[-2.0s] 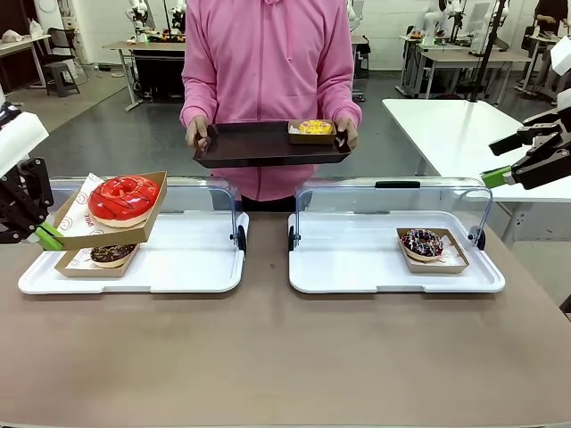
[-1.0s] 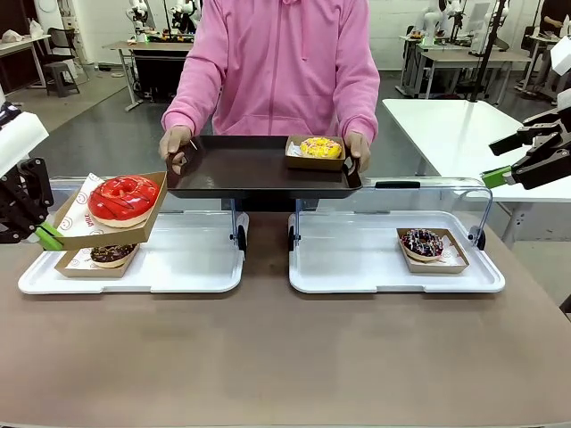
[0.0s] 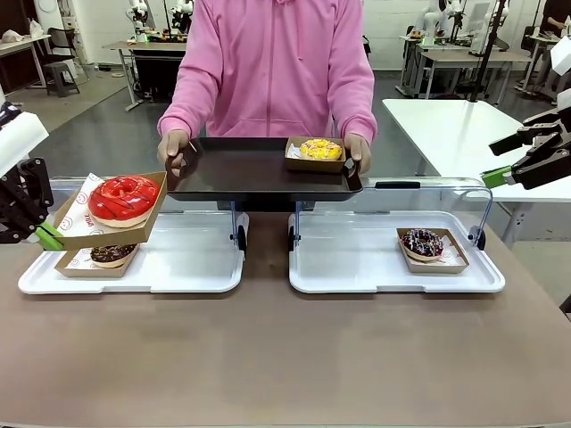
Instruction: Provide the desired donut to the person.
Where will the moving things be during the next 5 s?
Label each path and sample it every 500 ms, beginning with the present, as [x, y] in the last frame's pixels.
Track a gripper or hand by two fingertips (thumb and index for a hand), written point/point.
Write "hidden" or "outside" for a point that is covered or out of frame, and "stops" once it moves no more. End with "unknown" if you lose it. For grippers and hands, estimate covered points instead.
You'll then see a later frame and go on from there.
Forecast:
red glazed donut in cardboard box: [111, 211] [123, 189] [208, 142] [228, 138] [232, 148] [234, 158] [231, 160] [231, 160] [231, 160] [229, 156] [231, 144]
dark brown serving tray: [263, 169] [262, 169] [262, 169] [262, 169] [262, 169] [262, 169] [262, 169] [262, 169] [262, 169] [260, 166] [258, 152]
yellow sprinkled donut in cardboard box: [315, 154] [315, 154] [315, 154] [315, 154] [315, 154] [315, 154] [315, 154] [315, 154] [315, 154] [312, 151] [306, 141]
hand on the left: [171, 155]/[168, 167] [171, 153]/[166, 166] [171, 155]/[166, 167] [170, 155]/[166, 168] [170, 155]/[166, 168] [170, 155]/[166, 168] [170, 155]/[166, 168] [170, 155]/[166, 168] [170, 155]/[166, 168] [170, 152]/[165, 165] [181, 141]/[177, 153]
hand on the right: [357, 159]/[363, 170] [357, 159]/[363, 170] [357, 159]/[363, 170] [357, 159]/[363, 170] [357, 159]/[363, 170] [357, 159]/[363, 170] [357, 159]/[363, 170] [357, 159]/[363, 170] [357, 159]/[363, 170] [352, 154]/[360, 166] [342, 142]/[346, 155]
robot's left gripper: [58, 247]/[59, 246] [76, 220]/[77, 219] [175, 149]/[175, 149] [200, 152]/[200, 152] [205, 165]/[205, 165] [198, 169]/[212, 153] [196, 169]/[214, 150] stops

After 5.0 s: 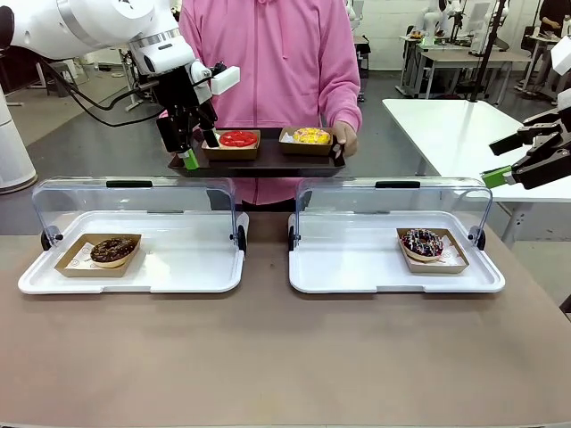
red glazed donut in cardboard box: [231, 144] [230, 135] [231, 133] [228, 132] [257, 132] [344, 138] [455, 145] [461, 159] [469, 162] [474, 162] [476, 162]
dark brown serving tray: [258, 152] [255, 144] [254, 142] [251, 141] [284, 139] [362, 141] [455, 144] [462, 155] [466, 158] stops
yellow sprinkled donut in cardboard box: [306, 141] [300, 135] [299, 132] [295, 132] [312, 127] [365, 124] [431, 127] [438, 140] hidden [449, 144] [449, 144]
hand on the left: [181, 141]/[177, 153] [186, 130]/[175, 144] [191, 128]/[176, 143] [189, 126]/[174, 141] [221, 126]/[218, 149] [327, 133]/[331, 157] [467, 141]/[472, 161] [484, 153]/[490, 168] [492, 157]/[500, 167] [418, 185]/[419, 196] [367, 203]/[361, 216]
hand on the right: [342, 142]/[346, 155] [328, 141]/[336, 153] [326, 142]/[335, 151] [321, 141]/[331, 150] [338, 127]/[348, 137] [378, 117]/[390, 127] [425, 115]/[440, 122] outside outside outside outside
robot's left gripper: [194, 168]/[215, 149] [177, 158]/[195, 137] [96, 178]/[103, 162] [64, 205]/[64, 183] [48, 202]/[45, 178] [47, 197]/[42, 173] stops

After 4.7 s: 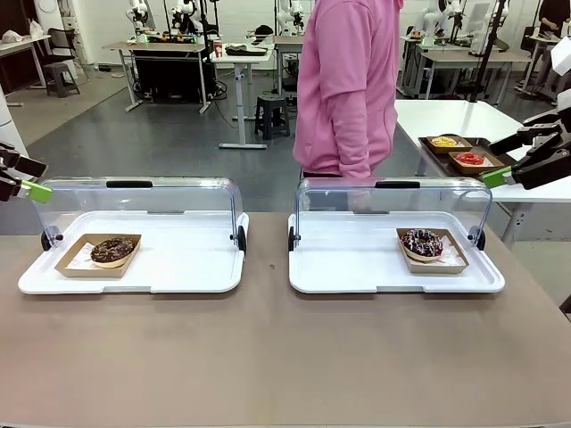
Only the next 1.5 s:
hand on the left: [368, 203]/[363, 217] [367, 202]/[360, 216] [372, 201]/[365, 216] [386, 201]/[381, 216]

